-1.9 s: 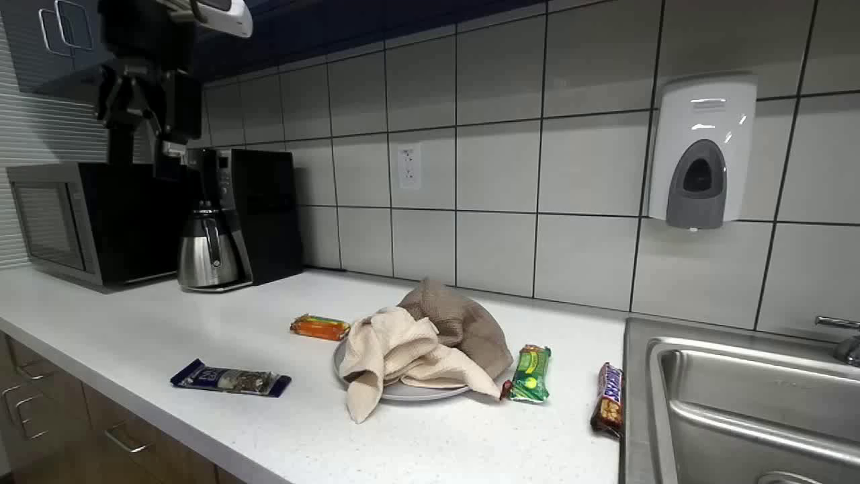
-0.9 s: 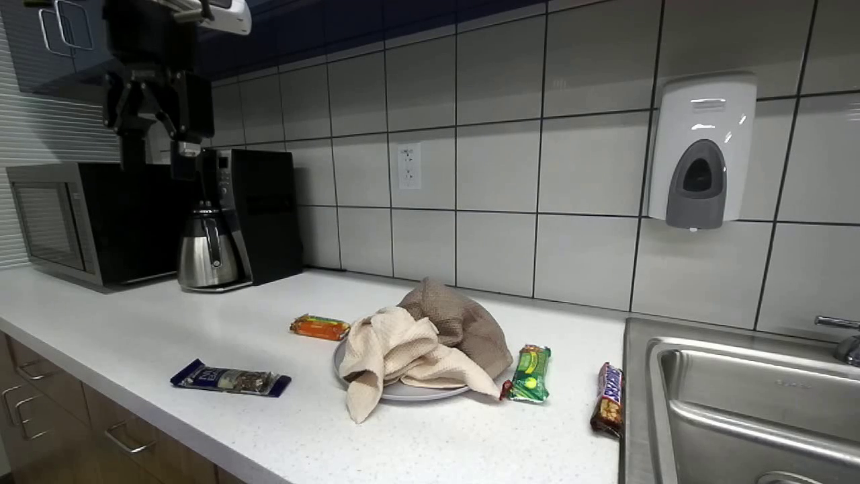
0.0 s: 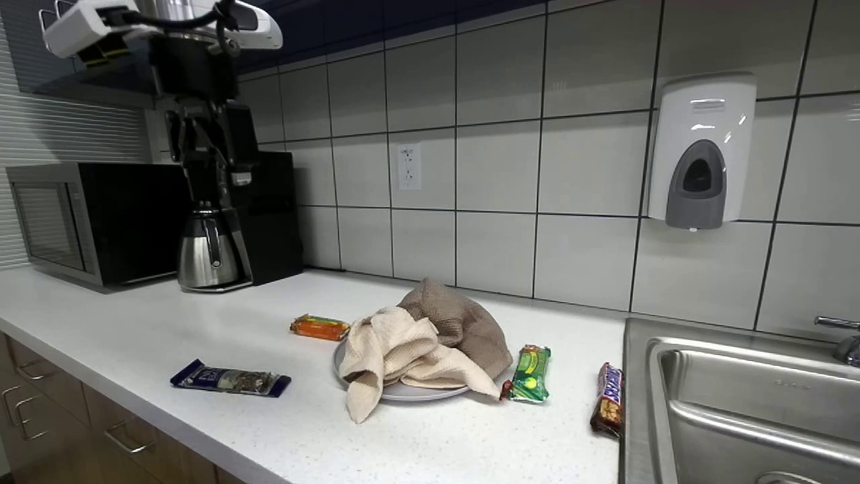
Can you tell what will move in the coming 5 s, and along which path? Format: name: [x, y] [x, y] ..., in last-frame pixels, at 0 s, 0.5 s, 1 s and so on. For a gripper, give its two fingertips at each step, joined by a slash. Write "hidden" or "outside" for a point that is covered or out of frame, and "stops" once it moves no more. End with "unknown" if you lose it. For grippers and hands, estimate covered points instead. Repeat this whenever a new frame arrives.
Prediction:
gripper: [245, 203]/[205, 198] [276, 218]/[238, 215] [303, 237]/[265, 234] [330, 257]/[290, 253] [357, 280]/[315, 273] [380, 309]/[336, 300] [400, 327]/[354, 318] [406, 337]/[361, 328] [403, 347]/[360, 338] [393, 355]/[373, 348] [388, 340]/[383, 338]

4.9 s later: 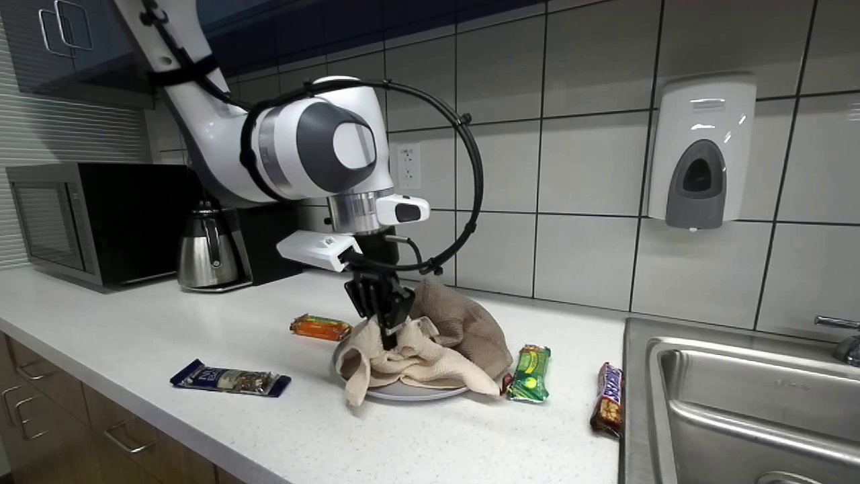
beige towel: [407, 359] [373, 332] [339, 304] [304, 278] [271, 262] [246, 262] [232, 269] [230, 275] [231, 283] [238, 296] [238, 301]
gripper: [389, 347]/[383, 345] [375, 318]/[369, 316] [340, 271]/[335, 270] [299, 242]/[294, 241] [265, 227]/[260, 227] [241, 229]/[236, 228] [222, 240]/[217, 240] [216, 244]/[211, 244] [232, 258]/[227, 258] [241, 272]/[229, 271] [254, 265]/[223, 264]

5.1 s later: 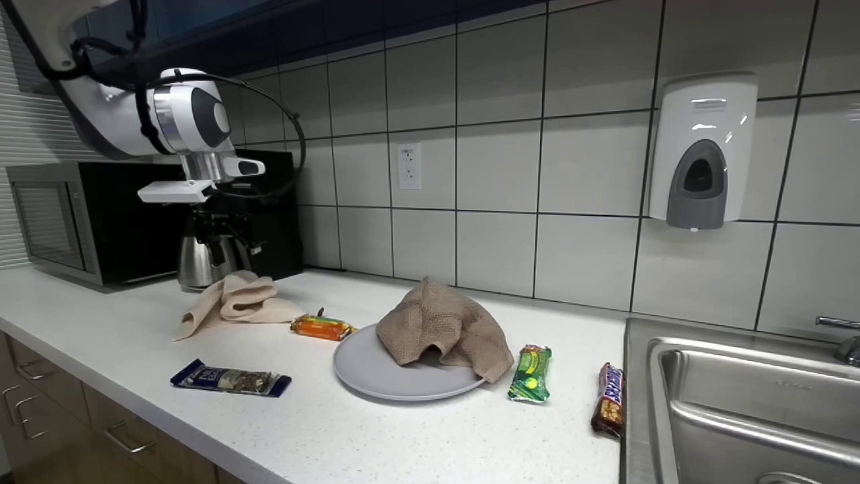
gripper: [256, 263]/[223, 262] [268, 250]/[234, 249] [282, 244]/[248, 243] [309, 246]/[273, 243] [350, 248]/[310, 245] [383, 253]/[340, 250] [405, 269]/[361, 264] [424, 283]/[380, 277] [438, 298]/[395, 291] [446, 311]/[405, 303] [450, 323]/[410, 315]

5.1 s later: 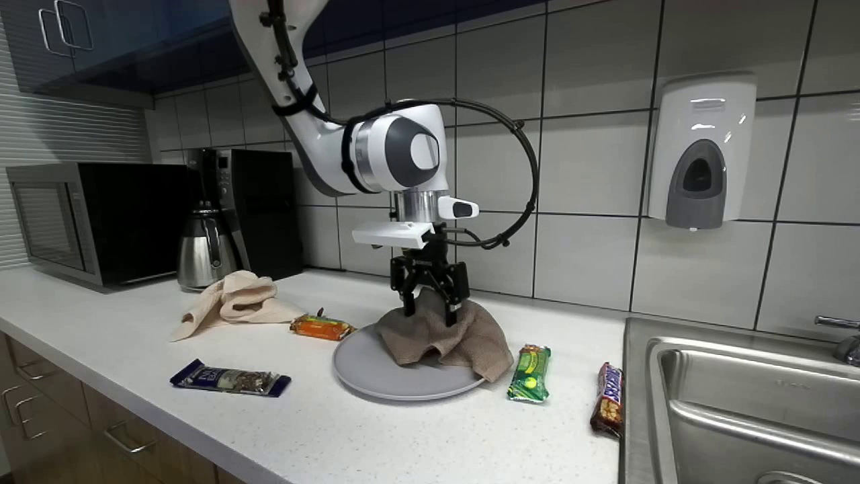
brown towel: [445, 332] [448, 336] [450, 337] [446, 332] [426, 317] [398, 302] [370, 289] [342, 277] [311, 267] [273, 266] [254, 270]
gripper: [451, 324]/[410, 316] [440, 332]/[423, 328] [433, 330]/[430, 330] [428, 313]/[425, 313] [403, 290]/[401, 289] [378, 273]/[376, 272] [352, 261]/[350, 261] [326, 250]/[324, 250] [296, 241]/[294, 241] [259, 239]/[256, 239] [235, 238]/[232, 238]

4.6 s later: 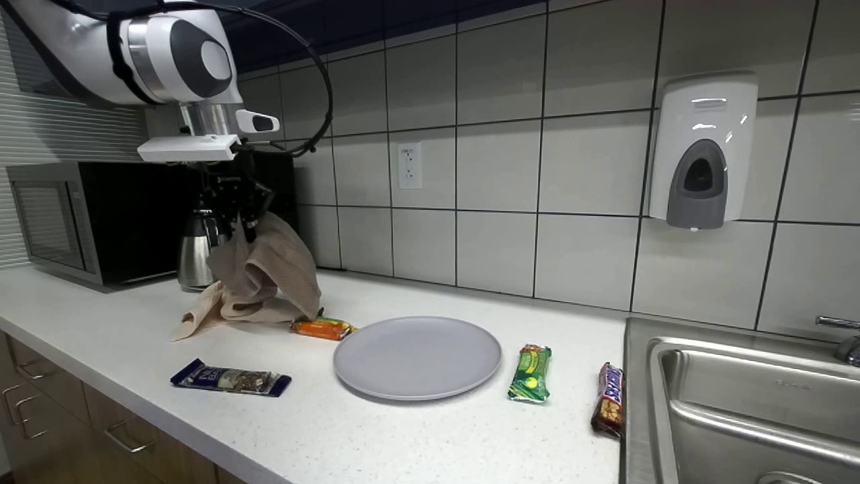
brown towel: [265, 266] [252, 271] [239, 276] [236, 283] [241, 291] stops
gripper: [252, 239]/[249, 239] [232, 239]/[229, 239] [217, 247]/[214, 247] [224, 255]/[209, 255] [247, 247]/[207, 248] [265, 244]/[222, 245] [275, 245]/[232, 247] [290, 252]/[249, 253] [296, 258]/[259, 258] [295, 262]/[268, 259] [288, 265]/[274, 259]

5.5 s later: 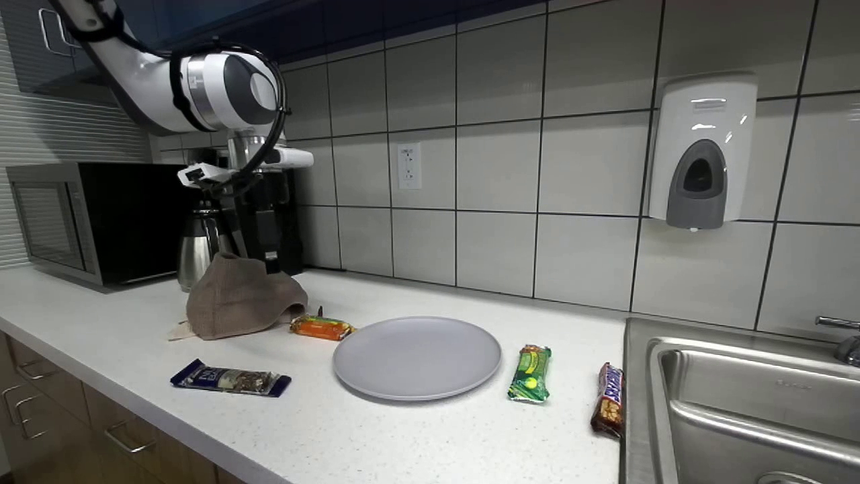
orange snack bar: [321, 328] [321, 328] [321, 328] [321, 328] [321, 328] [321, 328] [321, 328] [321, 327] [320, 314] [320, 294] [327, 290]
gripper: [277, 271]/[275, 264] [283, 285]/[288, 275] [299, 296]/[307, 286] [308, 308]/[321, 296] [308, 320]/[324, 306] [310, 327]/[327, 313] [312, 331]/[328, 318] [317, 334]/[325, 327] [316, 321]/[324, 314] [316, 300]/[324, 294] [323, 296]/[331, 290]

